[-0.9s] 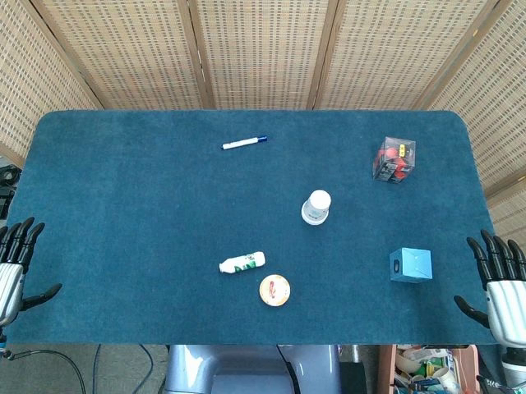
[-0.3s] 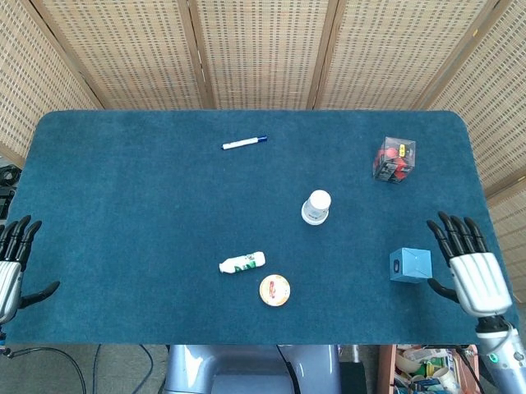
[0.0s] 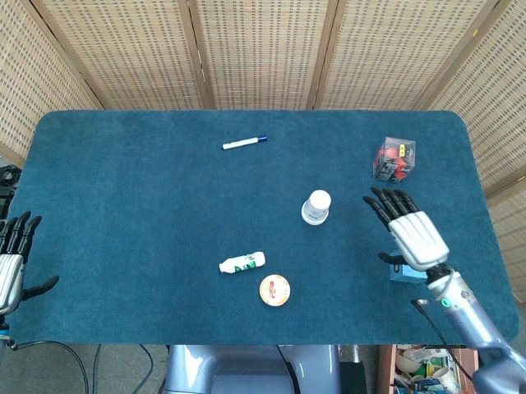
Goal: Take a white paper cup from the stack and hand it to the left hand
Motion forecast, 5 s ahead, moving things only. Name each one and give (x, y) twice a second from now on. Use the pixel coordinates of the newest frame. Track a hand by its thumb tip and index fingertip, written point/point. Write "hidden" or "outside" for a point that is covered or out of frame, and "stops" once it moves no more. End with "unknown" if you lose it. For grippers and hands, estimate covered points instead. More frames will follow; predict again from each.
stack of white paper cups: (316, 207) (316, 207) (316, 207) (315, 207) (301, 207) (256, 204) (236, 208) (224, 211) (225, 211) stops
white paper cup with green print: (316, 209) (316, 209) (316, 209) (314, 209) (299, 208) (254, 205) (233, 209) (221, 212) stops
left hand: (58, 277)/(41, 217) (57, 272)/(38, 212) (59, 272)/(42, 212) (60, 271)/(44, 211) (66, 263)/(52, 203) (98, 232)/(91, 174) (159, 227)/(158, 182) (197, 220)/(198, 191) (199, 217)/(199, 198) (201, 219)/(204, 201) (203, 219)/(206, 202)
right hand: (379, 254)/(364, 198) (325, 227)/(305, 175) (322, 223)/(309, 179) (315, 219)/(308, 187) (299, 214)/(299, 189) (257, 208)/(262, 185) (237, 211)/(244, 188) (226, 213)/(233, 191) (226, 213)/(234, 192) stops

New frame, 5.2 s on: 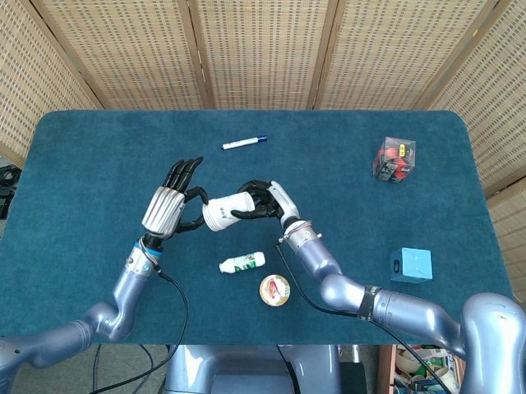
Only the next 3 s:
stack of white paper cups: (230, 210) (231, 210) (237, 205) (275, 186) (304, 197) (318, 201) (312, 206)
white paper cup with green print: (226, 212) (227, 212) (222, 210) (177, 206) (149, 205) (153, 210) (181, 217)
left hand: (204, 218)/(206, 202) (205, 217)/(208, 204) (201, 215)/(203, 204) (157, 206)/(160, 196) (134, 198)/(138, 189) (132, 198)/(139, 175) (100, 200)/(95, 141)
right hand: (231, 212)/(239, 190) (233, 212)/(240, 190) (238, 208)/(245, 187) (274, 189)/(282, 169) (301, 204)/(305, 180) (326, 213)/(323, 179) (363, 227)/(356, 173)

